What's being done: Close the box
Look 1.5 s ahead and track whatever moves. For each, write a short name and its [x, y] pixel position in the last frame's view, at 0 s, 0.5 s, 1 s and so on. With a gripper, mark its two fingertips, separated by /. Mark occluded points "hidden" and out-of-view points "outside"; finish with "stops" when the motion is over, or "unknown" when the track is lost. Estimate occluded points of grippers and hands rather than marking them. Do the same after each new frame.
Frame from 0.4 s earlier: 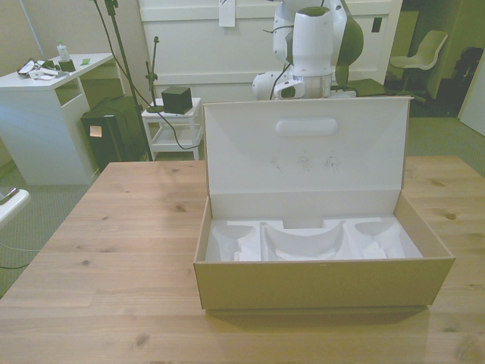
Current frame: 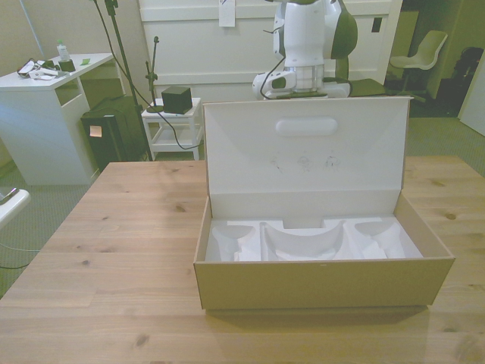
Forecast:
robot gripper: [282, 152]/[327, 150] [267, 124]/[314, 121] [266, 128]/[319, 124] [265, 131]/[321, 127]

